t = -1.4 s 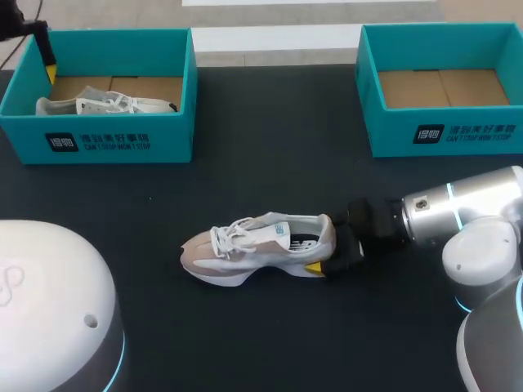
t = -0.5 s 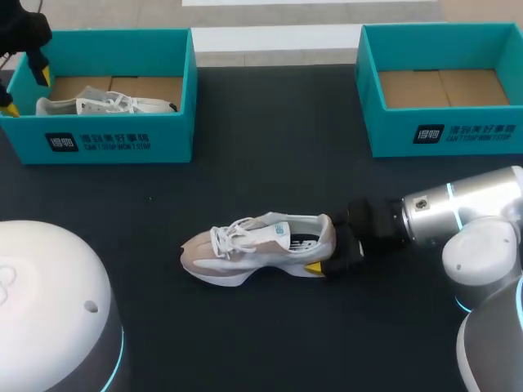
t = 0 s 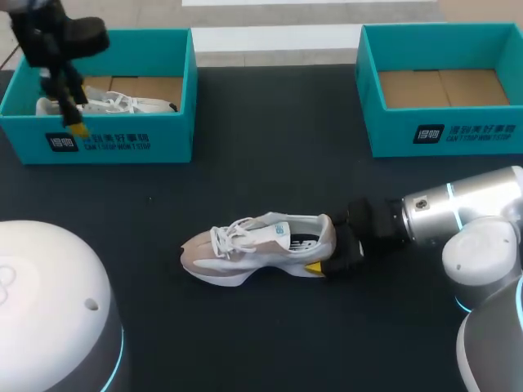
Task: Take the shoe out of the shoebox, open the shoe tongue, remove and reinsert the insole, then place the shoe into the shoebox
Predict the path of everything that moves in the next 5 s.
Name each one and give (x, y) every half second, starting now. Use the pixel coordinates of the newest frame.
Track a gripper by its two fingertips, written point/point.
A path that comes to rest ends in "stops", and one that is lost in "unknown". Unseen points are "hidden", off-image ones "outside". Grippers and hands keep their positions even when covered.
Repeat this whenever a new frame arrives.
robot's left gripper: (85, 110)/(85, 138) (153, 149)/(183, 172) (207, 197)/(249, 213) (235, 229)/(277, 245) (239, 227)/(282, 242) (238, 230)/(284, 236) (244, 234)/(290, 237) (252, 238)/(297, 240) (241, 237)/(284, 240) (228, 231)/(265, 235) (245, 232)/(251, 233)

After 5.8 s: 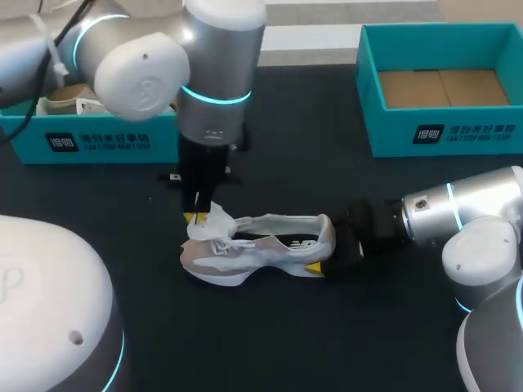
robot's left gripper: (193, 222)/(195, 222) (188, 247)/(190, 247) (166, 252)/(195, 249) (159, 233)/(206, 234) (194, 209)/(238, 225) (232, 178)/(261, 210) (279, 201)/(282, 210) (289, 235)/(289, 236) (286, 246)/(286, 247) (286, 247)/(286, 248) (281, 255)/(281, 256)

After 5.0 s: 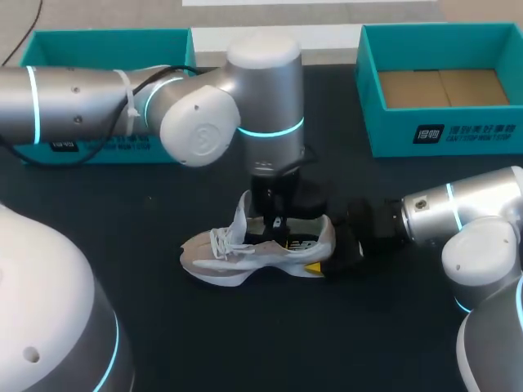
blue and black insole: (268, 247) (268, 247) (268, 247) (267, 247) (266, 243) (263, 236) (264, 232) (270, 234) (276, 235) stops
robot's left gripper: (281, 255)/(281, 256) (281, 256)/(277, 265) (286, 253)/(280, 266) (281, 256)/(281, 258) (275, 245)/(274, 246) (265, 232)/(264, 233) (264, 229)/(263, 230) (289, 234)/(289, 235) (295, 232)/(290, 245) (289, 227)/(285, 242) (289, 227)/(287, 244)

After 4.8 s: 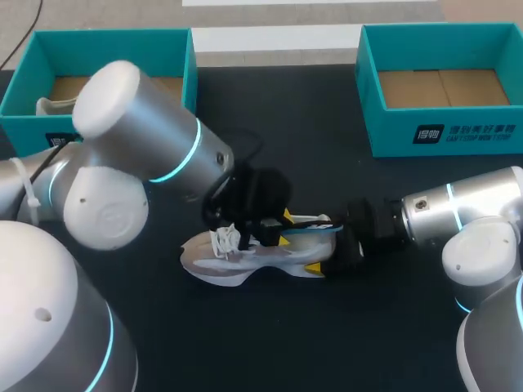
blue and black insole: (278, 236) (280, 235) (286, 233) (297, 216) (308, 179) (303, 154) (294, 132) (287, 111) (295, 110) (300, 109) (307, 116)
robot's left gripper: (288, 227)/(285, 244) (296, 227)/(294, 244) (306, 237)/(306, 239) (318, 210)/(318, 212) (332, 171)/(331, 173) (327, 134)/(326, 136) (321, 127)/(320, 129) (304, 89)/(304, 90) (308, 73)/(308, 73) (311, 66)/(311, 65) (315, 63)/(316, 62)

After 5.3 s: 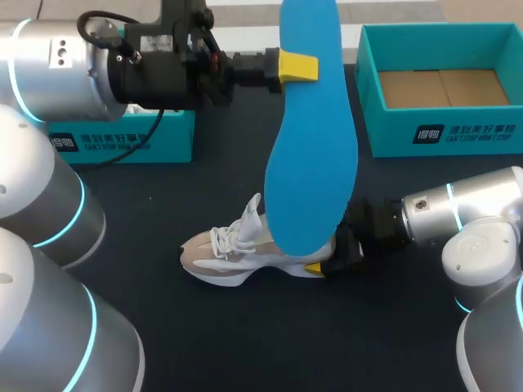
robot's right gripper: (305, 271)/(305, 238) (305, 271)/(305, 238) (305, 271)/(305, 238) (308, 268)/(307, 232) (316, 261)/(317, 225) (320, 256)/(320, 218) (319, 253)/(319, 214) (320, 250)/(319, 212) (315, 245)/(316, 207) (299, 225)/(298, 188) (284, 235)/(283, 204)

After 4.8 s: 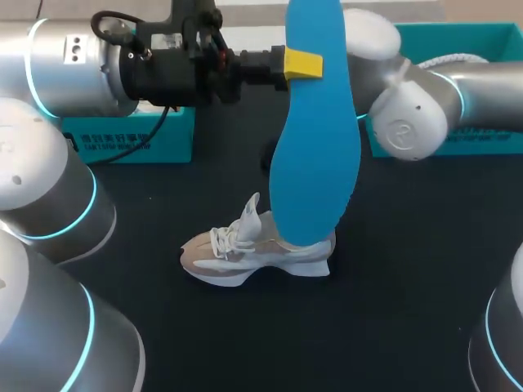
beige and white sneaker: (258, 249) (258, 249) (261, 241) (265, 231) (269, 223) (270, 226) (270, 233) (270, 237) stops
robot's right gripper: (292, 231)/(290, 198) (279, 237)/(279, 220) (286, 238)/(287, 237) (296, 234)/(296, 233) (291, 236)/(292, 236) (291, 243)/(292, 243) (290, 254)/(292, 254) (270, 252)/(290, 256) (274, 248)/(309, 258) (285, 224)/(315, 244) (305, 178)/(325, 209)

